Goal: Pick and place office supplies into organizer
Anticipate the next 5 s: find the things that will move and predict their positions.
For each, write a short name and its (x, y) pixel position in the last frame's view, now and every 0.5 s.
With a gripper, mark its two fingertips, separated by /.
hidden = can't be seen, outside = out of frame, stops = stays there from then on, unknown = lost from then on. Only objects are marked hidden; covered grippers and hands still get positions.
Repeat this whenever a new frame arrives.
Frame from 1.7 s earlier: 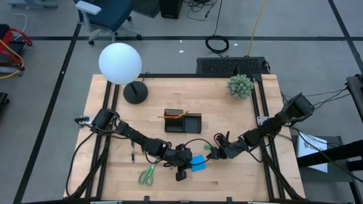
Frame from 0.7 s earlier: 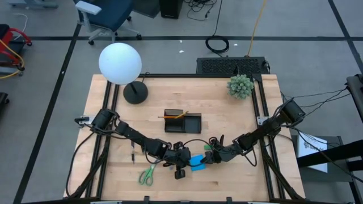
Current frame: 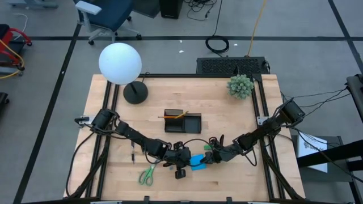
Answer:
blue sticky note pad: (198, 163) (199, 162) (200, 162) (200, 163) (198, 160) (194, 143) (195, 121) (197, 118) (194, 121) stops
robot's left gripper: (190, 162)/(190, 164) (191, 162)/(191, 164) (192, 162)/(192, 164) (189, 168)/(189, 170) (178, 160)/(178, 161) (171, 151)/(171, 152) (161, 139)/(161, 141) (157, 136)/(157, 137) stops
robot's right gripper: (200, 161)/(203, 161) (200, 160)/(202, 160) (201, 161)/(201, 161) (201, 162)/(201, 162) (199, 162)/(199, 162) (194, 141)/(194, 141) (197, 119)/(197, 119) (200, 118)/(200, 118) (193, 121)/(193, 121) stops

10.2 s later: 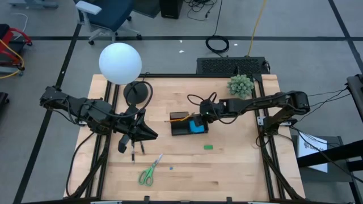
robot's right gripper: (196, 121)/(201, 119) (203, 140)/(206, 134) (210, 150)/(209, 142) (213, 149)/(212, 141) (208, 150)/(208, 143) (207, 151)/(207, 144) (207, 151)/(208, 145) (208, 150)/(209, 146) (210, 151)/(210, 149) stops

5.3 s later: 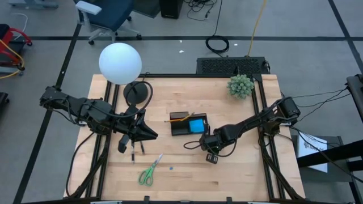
green eraser: hidden hidden (207, 148) (197, 148) (187, 139) (179, 124) (180, 121) (183, 120) (181, 126) stops
robot's right gripper: (210, 151)/(211, 149) (210, 149)/(211, 148) (210, 149)/(210, 147) (198, 150)/(198, 148) (182, 139)/(183, 138) (177, 122)/(178, 121) (179, 115)/(179, 114) (183, 119)/(183, 118) (181, 127)/(181, 126) (181, 129)/(181, 128) (182, 126)/(182, 125)

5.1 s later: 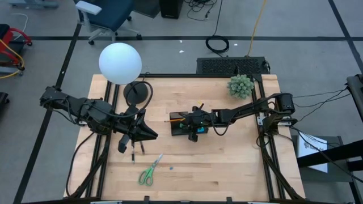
blue sticky note pad: (197, 126) (197, 126) (197, 126) (197, 126) hidden hidden (198, 133) stops
green eraser: (183, 126) (184, 127) (185, 127) (180, 132) (180, 133) stops
robot's left gripper: (158, 136)/(157, 138) (158, 136)/(157, 138) (158, 136)/(157, 138) (158, 136)/(157, 138) (158, 136)/(157, 138) (158, 136)/(157, 138) (158, 136)/(157, 138) (158, 136)/(157, 138) (158, 136)/(157, 138) (158, 134)/(157, 135) (161, 148)/(160, 148)
robot's right gripper: (182, 126)/(183, 125) (184, 127)/(184, 125) (184, 128)/(184, 125) (184, 129)/(184, 126) (179, 143)/(179, 139) (180, 145)/(180, 141) (186, 134)/(186, 130) (196, 140)/(196, 136) (199, 153)/(199, 150) (200, 163)/(200, 160) (202, 169)/(202, 166)

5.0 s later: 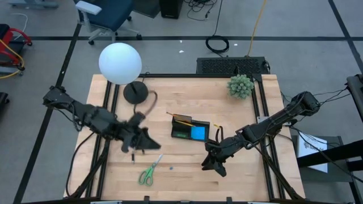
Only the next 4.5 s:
robot's left gripper: (161, 148)/(160, 148) (160, 175)/(160, 176) (142, 166)/(144, 167) (131, 157)/(132, 159) (139, 164)/(140, 165) (139, 173)/(143, 177) (138, 174)/(145, 179) (136, 173)/(143, 177) stops

